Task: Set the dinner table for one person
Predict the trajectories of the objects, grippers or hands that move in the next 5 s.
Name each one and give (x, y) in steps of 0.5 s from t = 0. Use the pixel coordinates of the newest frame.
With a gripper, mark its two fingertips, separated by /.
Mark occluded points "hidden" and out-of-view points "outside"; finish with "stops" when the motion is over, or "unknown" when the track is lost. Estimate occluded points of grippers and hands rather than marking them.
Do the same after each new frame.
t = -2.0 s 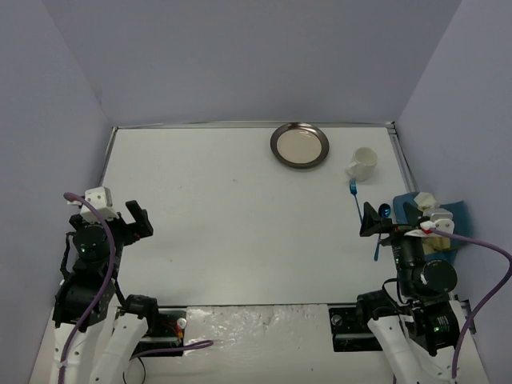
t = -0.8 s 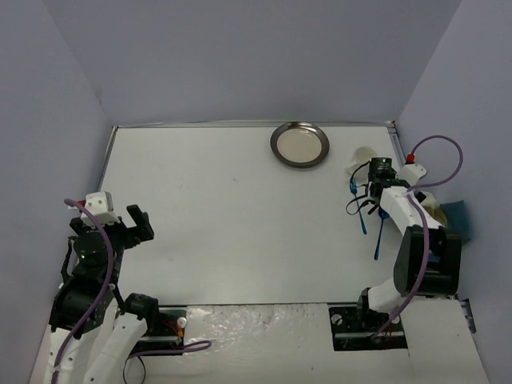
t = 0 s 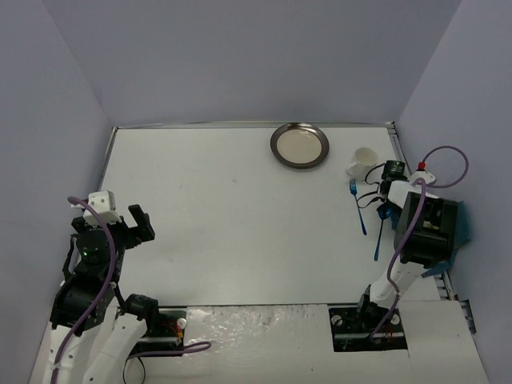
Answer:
blue, tan and white placemat: (431, 232) (429, 223) (387, 202) (276, 156) (185, 181) (206, 210) (224, 224) (224, 224) (224, 224) (232, 220) (245, 214)
left gripper: (133, 206)/(117, 215) (135, 204)/(119, 213) (137, 203)/(121, 213) (135, 204)/(119, 213) (130, 204)/(114, 213) (137, 194)/(121, 204) (169, 183)/(153, 190) (159, 186)/(144, 194) (154, 187)/(139, 196) (156, 187)/(141, 195) (166, 195)/(155, 202)
right gripper: (402, 206)/(410, 206) (402, 194)/(406, 194) (373, 161)/(376, 161) (268, 126)/(271, 124) (185, 151)/(185, 146) (259, 235)/(242, 214) (265, 220)/(257, 192) (242, 212)/(231, 187) (229, 209)/(215, 185) (243, 192)/(242, 189) (264, 178)/(264, 175)

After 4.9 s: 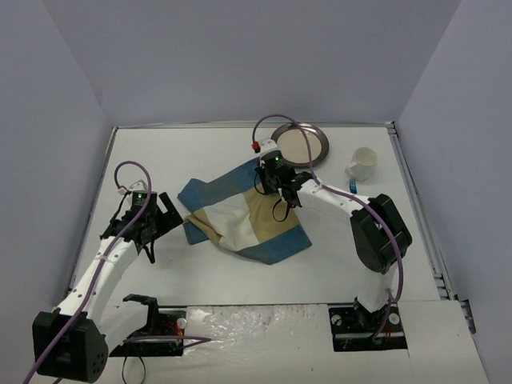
blue, tan and white placemat: (244, 214) (251, 214) (252, 216) (255, 217) (251, 212) (259, 220) (259, 225) (259, 225) (254, 225) (238, 225) (234, 225)
left gripper: (162, 194)/(150, 202) (181, 200)/(172, 205) (195, 211)/(189, 217) (201, 216)/(199, 219) (187, 222)/(186, 224) (179, 211)/(183, 246) (194, 192)/(187, 198) (215, 185)/(205, 188) (210, 189)/(204, 191) (181, 199)/(176, 203) (174, 202)/(168, 206)
right gripper: (262, 178)/(262, 174) (270, 180)/(270, 177) (270, 183)/(270, 179) (275, 183)/(275, 180) (290, 173)/(290, 170) (300, 178)/(301, 174) (293, 193)/(293, 172) (294, 202)/(295, 175) (290, 202)/(291, 178) (280, 188)/(279, 164) (273, 182)/(270, 158)

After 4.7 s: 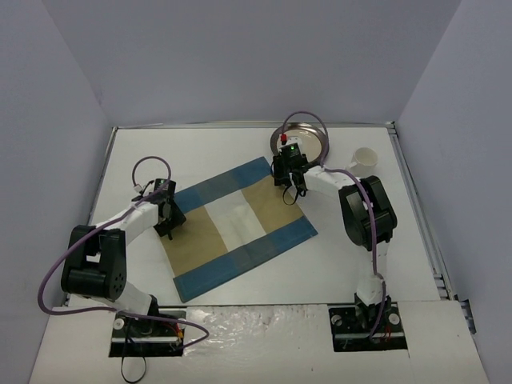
blue, tan and white placemat: (234, 225) (234, 225) (234, 225) (234, 225) (233, 224) (230, 222) (223, 221) (206, 210) stops
left gripper: (174, 202)/(168, 206) (174, 202)/(168, 206) (174, 202)/(168, 206) (174, 202)/(168, 206) (173, 201)/(168, 205) (170, 198)/(164, 202) (161, 197)/(156, 201) (143, 195)/(137, 200) (138, 186)/(125, 195) (153, 204)/(141, 212) (164, 219)/(153, 226)
right gripper: (277, 184)/(275, 160) (272, 181)/(268, 157) (266, 178)/(260, 154) (273, 172)/(268, 153) (279, 172)/(274, 153) (276, 202)/(273, 176) (267, 217)/(263, 192) (250, 200)/(245, 174) (245, 194)/(240, 167) (252, 200)/(250, 172) (257, 205)/(259, 176)

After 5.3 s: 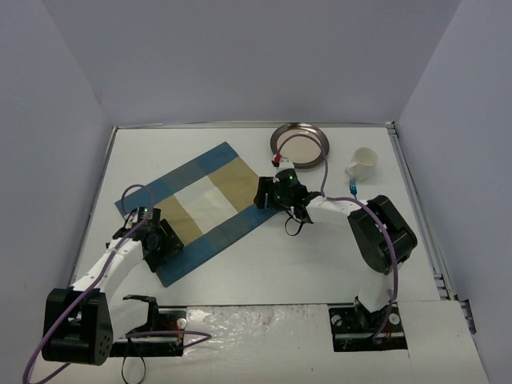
silver-rimmed plate: (299, 146) (299, 146) (299, 146) (299, 146) (299, 146) (299, 146) (299, 146) (298, 145) (295, 147) (271, 149) (229, 171)
left gripper: (164, 221)/(154, 228) (163, 227)/(156, 232) (161, 217)/(152, 225) (154, 191)/(140, 199) (146, 187)/(130, 195) (143, 190)/(127, 198) stops
right gripper: (257, 206)/(262, 178) (264, 204)/(270, 178) (266, 197)/(276, 171) (283, 178)/(300, 152) (291, 168)/(312, 145) (289, 161)/(312, 144) (291, 158)/(312, 147) (300, 161)/(311, 155) (304, 167)/(307, 164) (286, 168)/(287, 164) (251, 182)/(252, 178)

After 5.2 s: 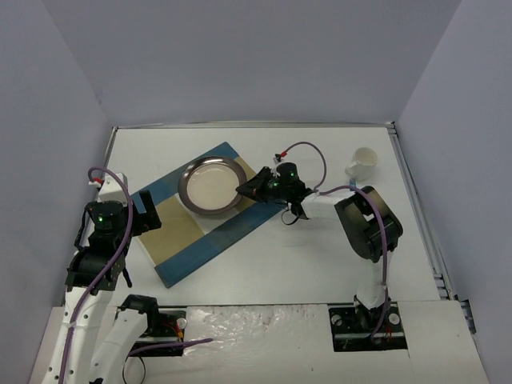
silver-rimmed plate: (212, 186) (198, 200) (196, 207) stops
white mug: (362, 163) (362, 163) (362, 163) (362, 163) (362, 163) (362, 163) (362, 163) (362, 163) (362, 163) (360, 161) (319, 162)
right gripper: (237, 191)/(238, 188) (223, 202)/(223, 199) (221, 208)/(221, 206) (218, 206)/(240, 182) (245, 193)/(262, 166) (299, 176)/(313, 153) (323, 170)/(340, 161) (340, 167)/(357, 166) (345, 168)/(355, 168) (347, 168)/(352, 168) (321, 169)/(323, 166)

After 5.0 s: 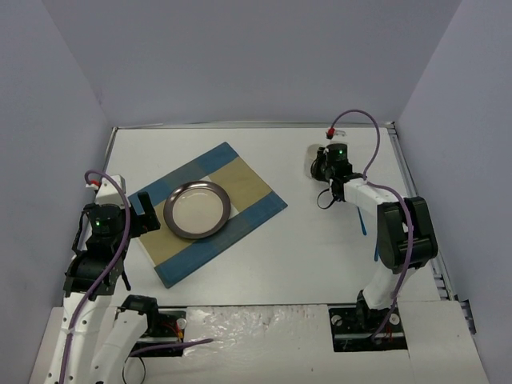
white mug: (316, 162) (295, 165) (282, 157) (244, 137) (226, 150) (221, 150) stops
right gripper: (318, 169)/(321, 166) (301, 171)/(302, 167) (288, 164)/(290, 161) (252, 144)/(253, 140) (232, 152)/(234, 149) (228, 151)/(229, 148) (225, 149)/(227, 146) (227, 155)/(227, 149) (240, 172)/(229, 159) (287, 172)/(284, 147) (332, 196)/(339, 168)

